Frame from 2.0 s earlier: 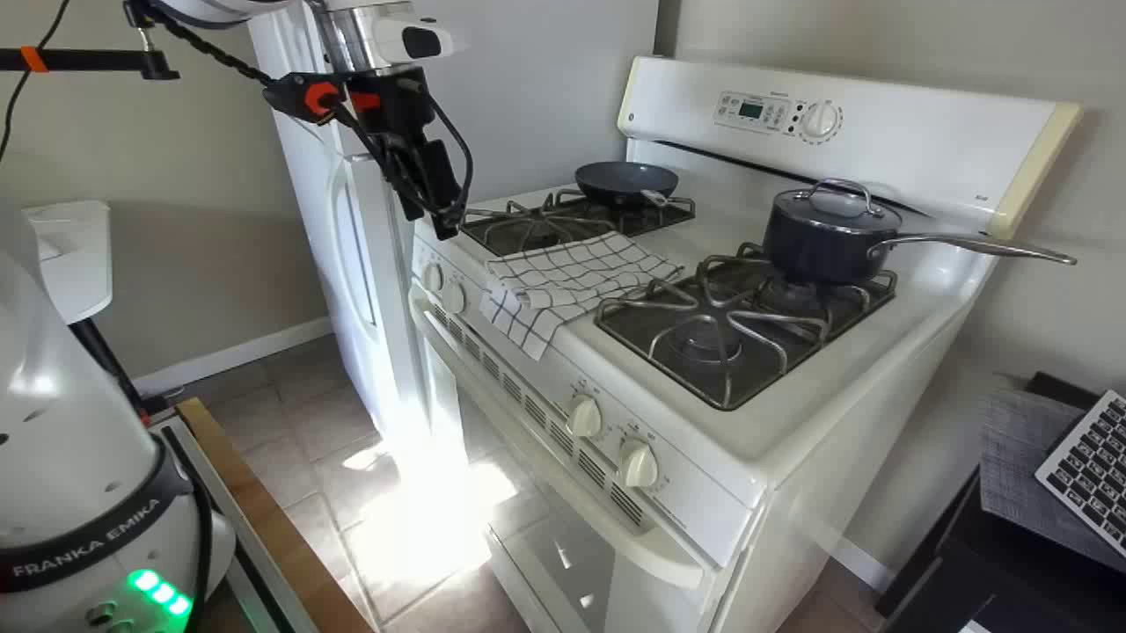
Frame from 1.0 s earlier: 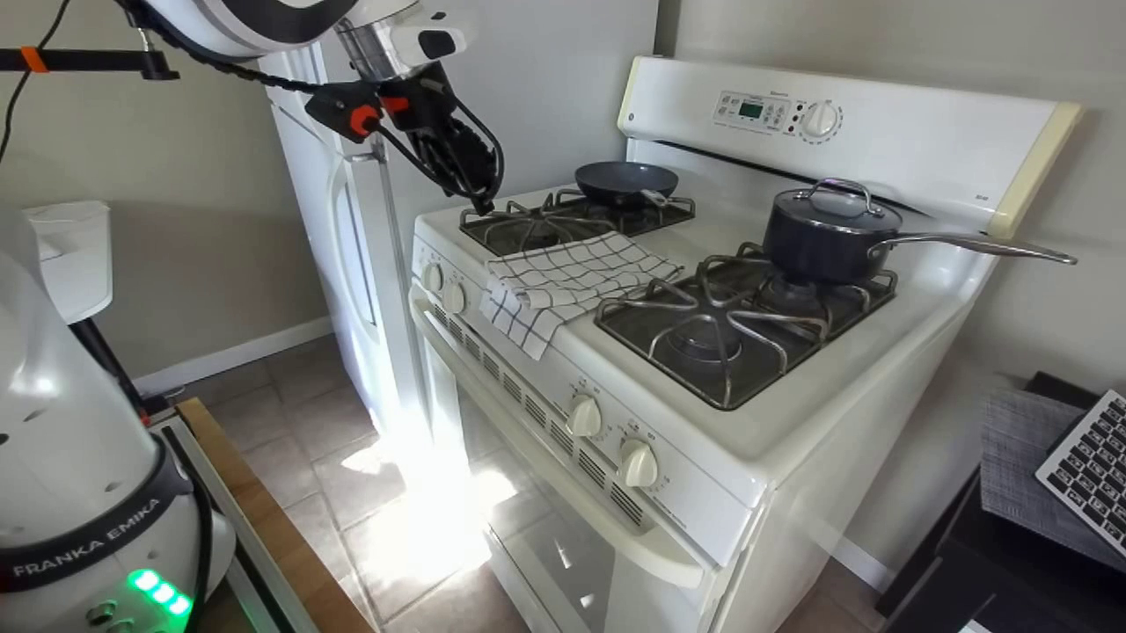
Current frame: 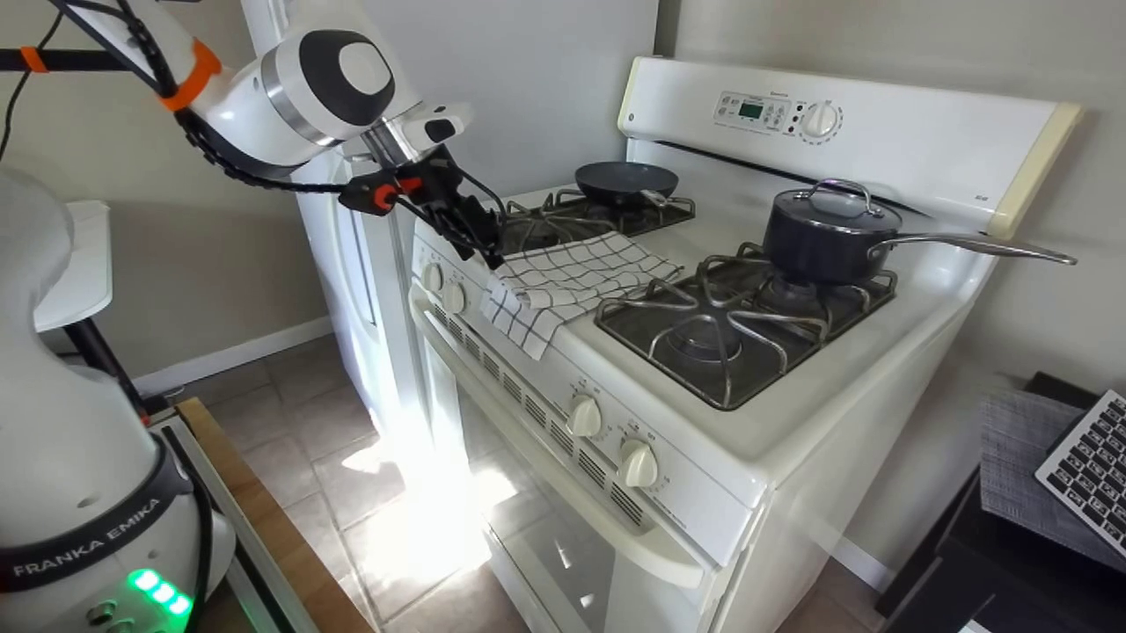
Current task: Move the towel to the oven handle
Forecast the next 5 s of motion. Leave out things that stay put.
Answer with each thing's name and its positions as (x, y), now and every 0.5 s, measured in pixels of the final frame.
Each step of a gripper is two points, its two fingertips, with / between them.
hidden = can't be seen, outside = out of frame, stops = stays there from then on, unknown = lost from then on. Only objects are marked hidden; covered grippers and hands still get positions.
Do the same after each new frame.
gripper: (498, 265)/(470, 258) (502, 272)/(483, 268) (508, 266)/(493, 263) (510, 265)/(510, 265) (519, 256)/(518, 256) (522, 242)/(522, 242) (519, 247)/(518, 246) (516, 259)/(508, 257) (517, 265)/(505, 263) (517, 268)/(509, 268) (523, 266)/(497, 265)

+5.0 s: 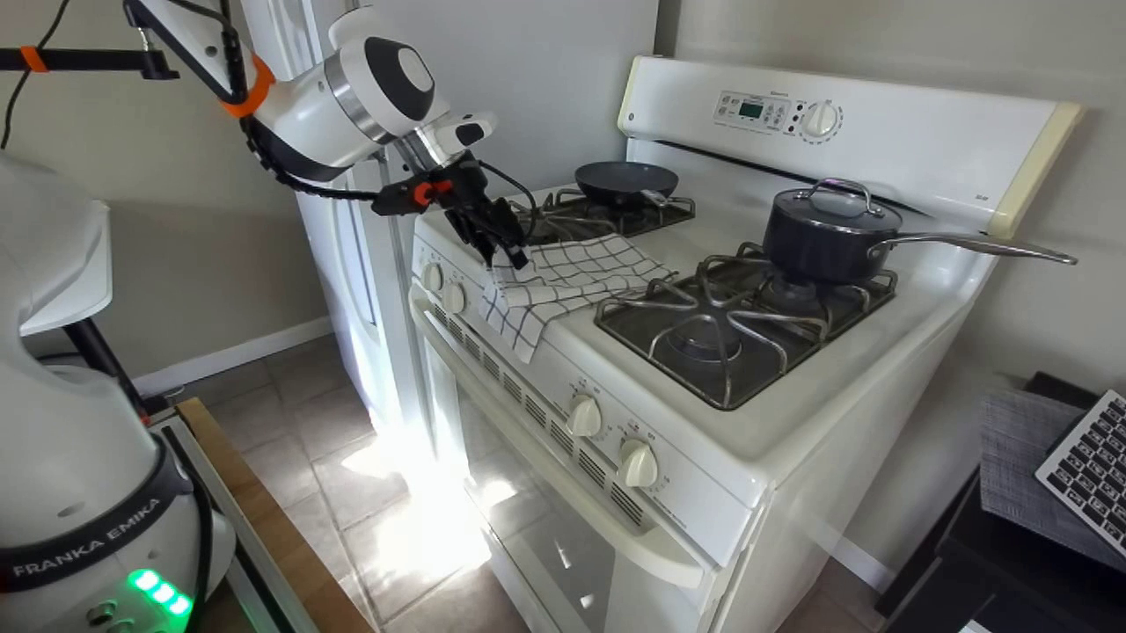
white checkered towel: (558, 287) (554, 287) (554, 287) (550, 281) (546, 273) (531, 265) (498, 255) (474, 242) (450, 229) (396, 220) (382, 227)
gripper: (523, 266)/(497, 265) (522, 265)/(496, 263) (515, 266)/(505, 265) (513, 244)/(512, 244) (514, 225)/(512, 225) (497, 204)/(496, 204) (462, 179)/(461, 180) (421, 139)/(420, 140) (415, 102)/(414, 103) (376, 90)/(375, 91) (367, 94)/(366, 95)

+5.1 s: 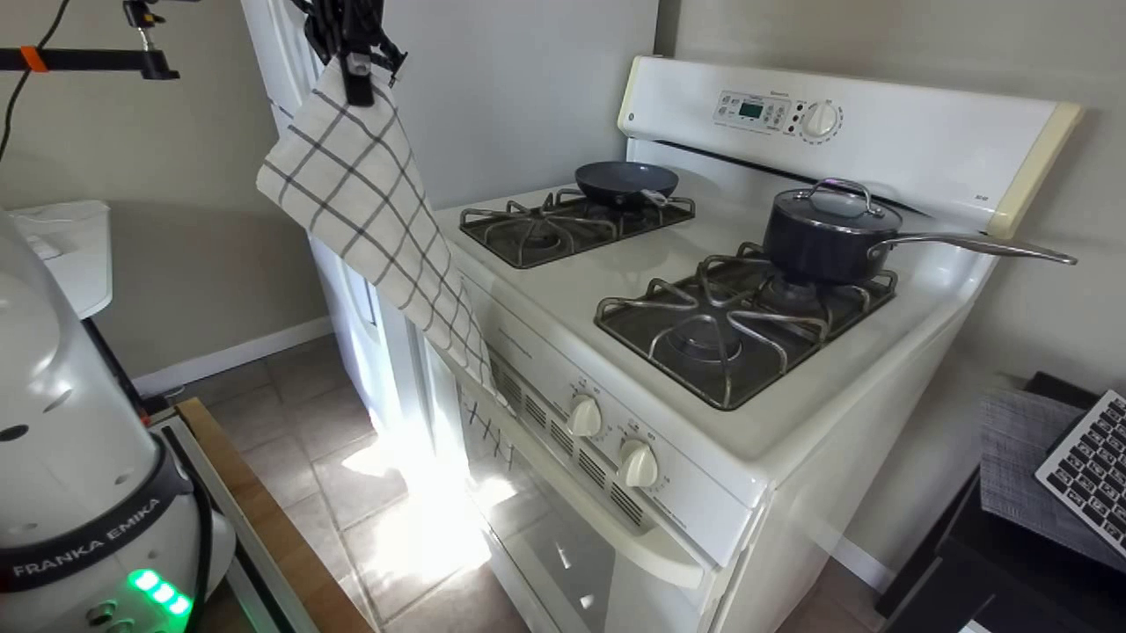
white checkered towel: (382, 230) (380, 302) (394, 355) (409, 388) (423, 401) (436, 411) (429, 410) (408, 405) (387, 399) (374, 406) (498, 450)
gripper: (364, 104)/(363, 105) (348, 175)/(347, 176) (333, 268)/(332, 268) (335, 303)/(334, 302) (343, 324)/(342, 323) (359, 350)/(358, 349) (357, 349)/(356, 349) (329, 354)/(327, 354) (282, 337)/(279, 337) (257, 345)/(251, 345) (274, 355)/(220, 356)

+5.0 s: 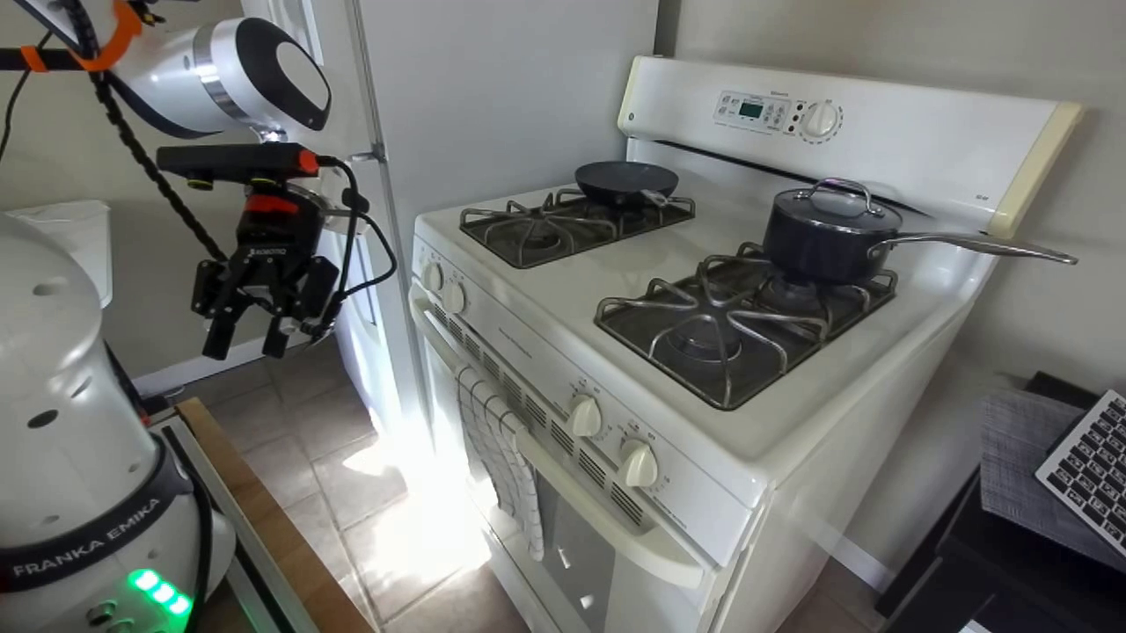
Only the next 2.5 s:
gripper: (274, 355)/(220, 356) (326, 343)/(253, 345) (378, 316)/(315, 316) (428, 264)/(373, 263) (456, 227)/(401, 224) (474, 216)/(419, 212)

